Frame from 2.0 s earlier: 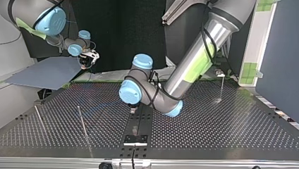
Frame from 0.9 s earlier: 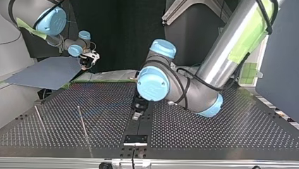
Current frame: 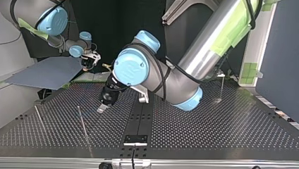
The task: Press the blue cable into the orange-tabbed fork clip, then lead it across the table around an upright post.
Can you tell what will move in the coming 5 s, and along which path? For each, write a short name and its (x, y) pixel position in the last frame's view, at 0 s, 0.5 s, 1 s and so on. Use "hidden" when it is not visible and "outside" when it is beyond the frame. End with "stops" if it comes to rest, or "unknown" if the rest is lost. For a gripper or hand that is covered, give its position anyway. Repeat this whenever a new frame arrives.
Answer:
robot's left gripper: (102, 107) (97, 106) (106, 104) (108, 102) (110, 101) (112, 99) (122, 99) (132, 101) (136, 96) (139, 87) (143, 80)

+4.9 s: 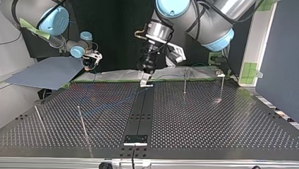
robot's left gripper: (142, 81) (148, 74) (156, 66) (159, 54) (163, 44) (166, 36) (161, 42) stops

